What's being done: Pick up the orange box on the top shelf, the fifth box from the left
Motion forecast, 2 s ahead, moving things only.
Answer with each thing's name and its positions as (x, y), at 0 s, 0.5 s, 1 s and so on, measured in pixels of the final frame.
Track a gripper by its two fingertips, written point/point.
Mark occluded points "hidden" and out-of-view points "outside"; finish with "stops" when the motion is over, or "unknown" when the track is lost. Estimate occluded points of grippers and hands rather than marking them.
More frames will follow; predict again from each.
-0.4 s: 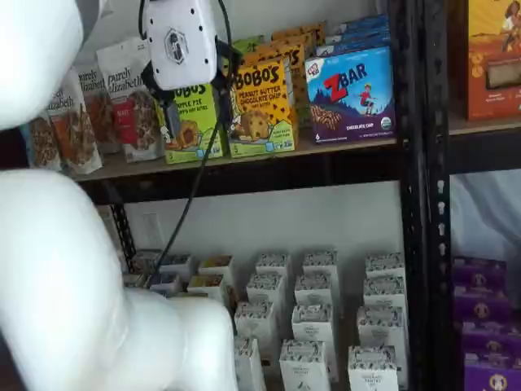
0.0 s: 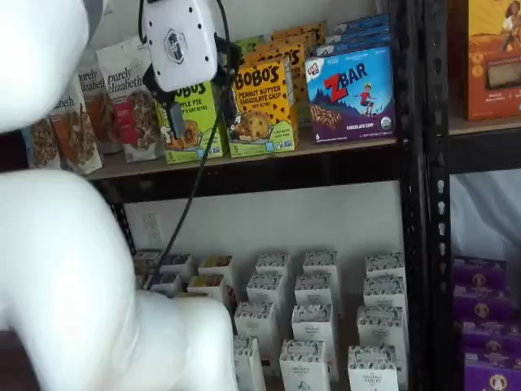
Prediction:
gripper: (184, 132)/(231, 122) (191, 122)/(237, 112) (205, 97)/(248, 89) (211, 82)/(252, 75) (214, 72)/(255, 65)

